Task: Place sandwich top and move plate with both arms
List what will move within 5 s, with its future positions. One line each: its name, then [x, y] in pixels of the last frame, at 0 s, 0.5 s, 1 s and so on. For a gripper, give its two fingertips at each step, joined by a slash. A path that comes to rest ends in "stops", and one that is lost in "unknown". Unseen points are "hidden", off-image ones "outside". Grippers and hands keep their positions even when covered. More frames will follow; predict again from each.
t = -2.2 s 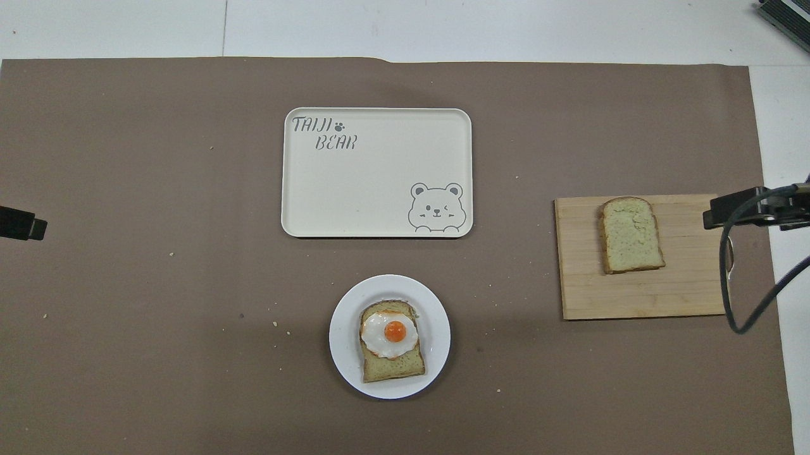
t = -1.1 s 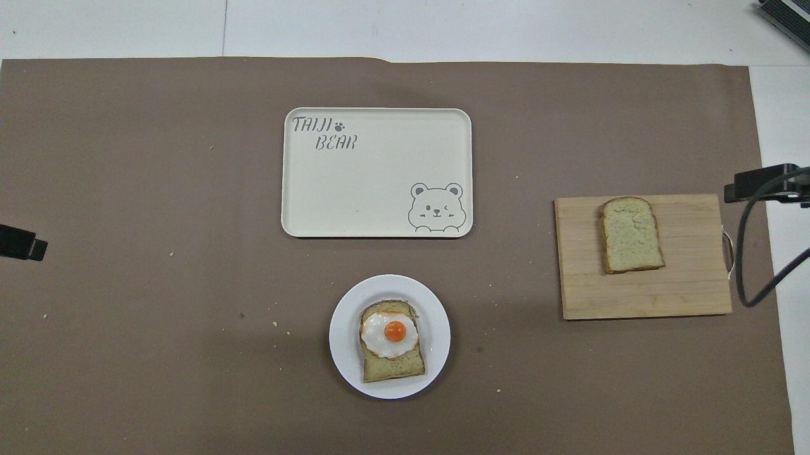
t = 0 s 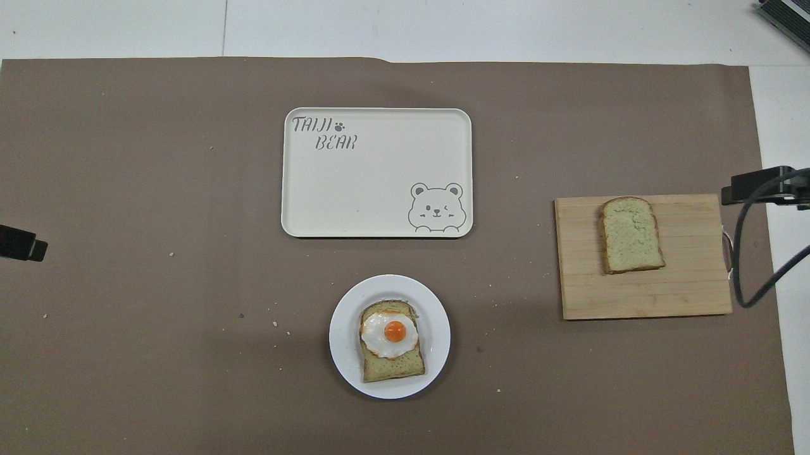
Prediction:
robot's right gripper: [800, 201]/[728, 196] [800, 201]/[728, 196] [800, 201]/[729, 196] [800, 201]/[729, 196] [798, 194]/[728, 189] [798, 197]/[729, 191] [784, 197]/[719, 196] [790, 198]/[725, 199] [747, 204]/[688, 205] [684, 199]/[635, 200] [661, 203]/[618, 202]

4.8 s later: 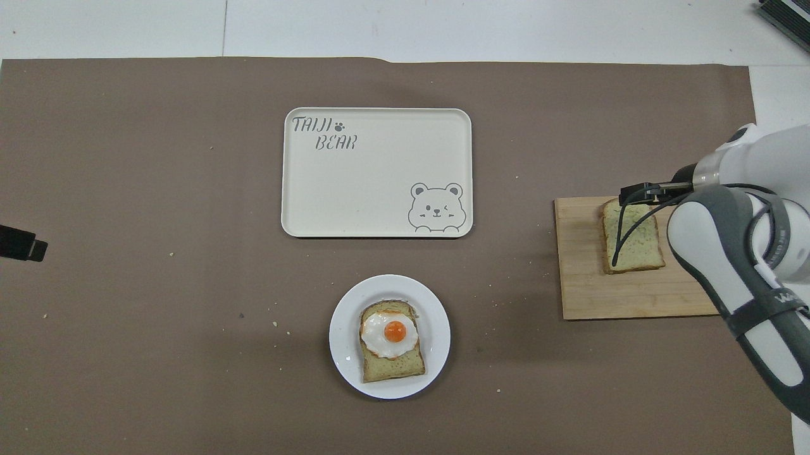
plain bread slice: [632, 235] [632, 235] [632, 235] [630, 234] [626, 231] [615, 231] [599, 235] [529, 254] [457, 284] [405, 316] [390, 336]
robot's right gripper: [669, 199]/[623, 200] [653, 205]/[613, 203] [653, 210]/[614, 208] [642, 210]/[624, 210] [636, 207]/[630, 207] [642, 199]/[635, 200] [625, 205]/[618, 205] [546, 225]/[539, 224] [472, 258]/[464, 257] [423, 288]/[415, 288] [407, 306]/[399, 306]

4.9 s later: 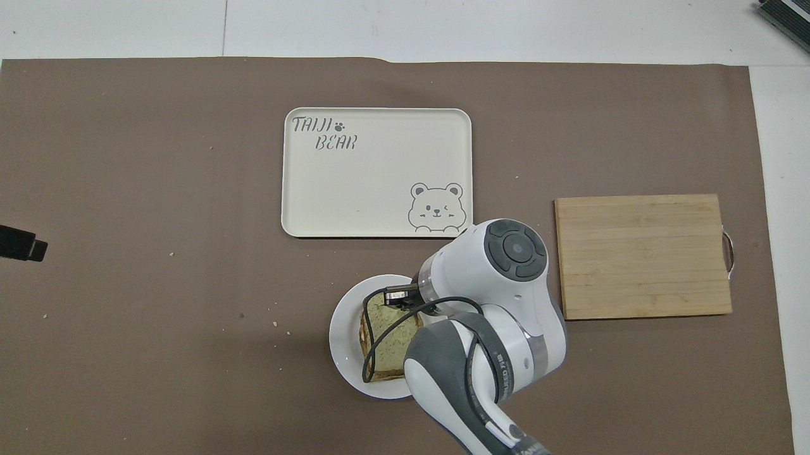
robot's left gripper: [30, 251]/outside [30, 251]/outside [30, 251]/outside [30, 251]/outside [31, 252]/outside [30, 263]/outside [29, 264]/outside [44, 255]/outside [102, 242]/[58, 245] [182, 276]/[148, 279] [242, 283]/[212, 287]
robot's right gripper: [411, 303]/[403, 303] [402, 313]/[394, 314] [408, 315]/[395, 316] [443, 287]/[398, 291] [523, 219]/[476, 219] [599, 187]/[548, 184] [677, 180]/[618, 172] [749, 185]/[682, 176] outside/[743, 186] [798, 217]/[725, 215] [770, 217]/[699, 219]

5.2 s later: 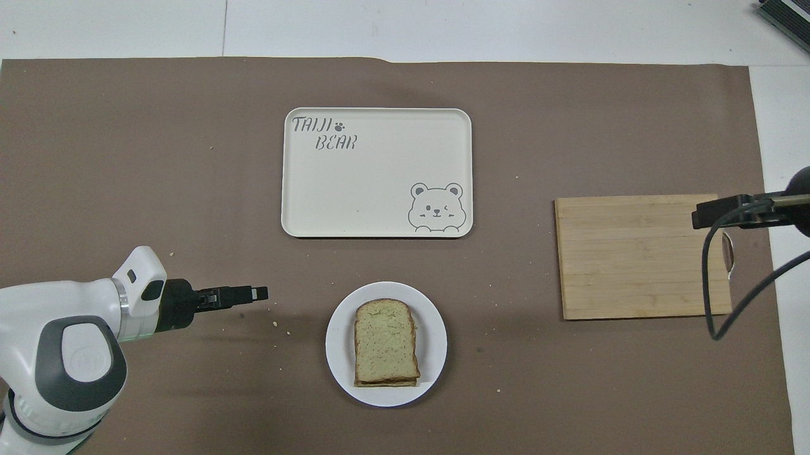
plain bread slice: [386, 341] [386, 341] [386, 341] [386, 341] [383, 340] [386, 340] [385, 334] [374, 307] [352, 254] [334, 205] [340, 166]
white round plate: [386, 344] [386, 344] [386, 344] [386, 344] [386, 344] [387, 344] [386, 338] [371, 313] [350, 261] [332, 210] [339, 170]
bread slice with fried egg: [385, 348] [385, 348] [385, 348] [385, 348] [385, 348] [386, 348] [384, 342] [370, 317] [350, 264] [334, 214] [342, 175]
robot's left gripper: [261, 292]/[235, 296] [310, 306]/[285, 309] [330, 325]/[308, 325] [341, 337]/[322, 335] [336, 337]/[332, 336] [336, 337]/[332, 337] [339, 340]/[336, 340] [319, 306]/[318, 306] [296, 250]/[295, 250] [277, 204]/[276, 205] [287, 169]/[285, 169]

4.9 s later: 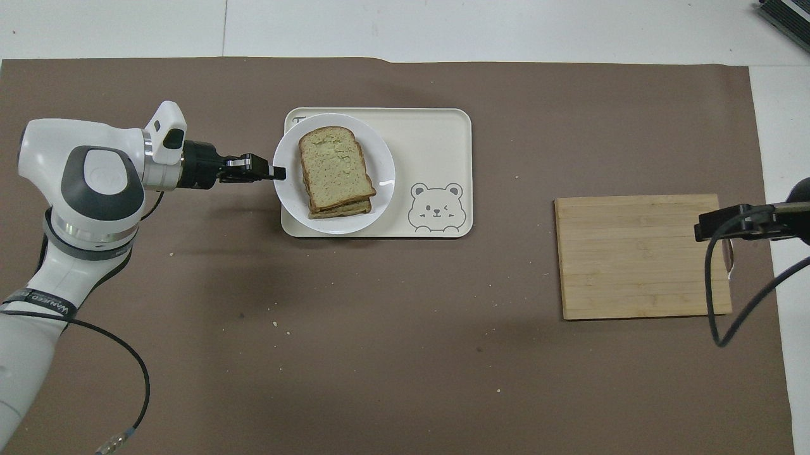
plain bread slice: [335, 169] [354, 158] [372, 169] [377, 177] stops
white round plate: [334, 173] [354, 162] [372, 172] [378, 182] stops
bread slice with fried egg: [337, 178] [356, 166] [374, 176] [380, 185] stops
robot's left gripper: [281, 173]/[280, 174] [304, 163]/[302, 163] [322, 172]/[321, 173] [327, 183]/[324, 184] [301, 178]/[273, 177] [237, 184]/[199, 174] [137, 194]/[82, 184] [34, 194]/outside outside [3, 231]/outside outside

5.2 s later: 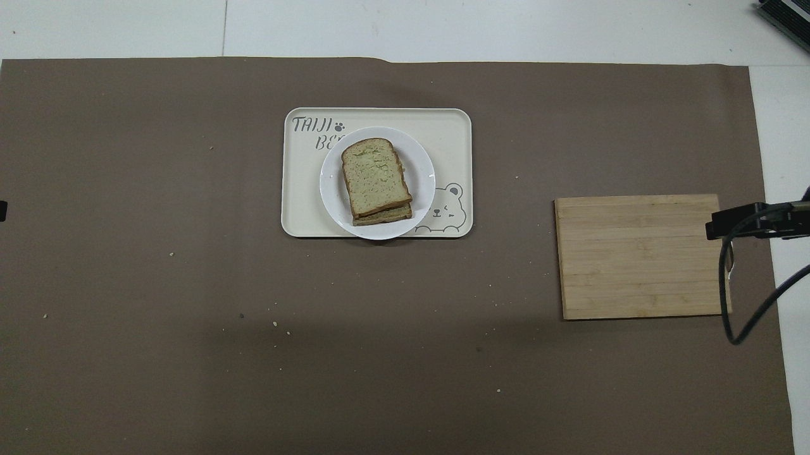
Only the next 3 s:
robot's left gripper: outside outside outside [5, 250]/outside [15, 246]/outside [35, 240]/outside [48, 251]/outside

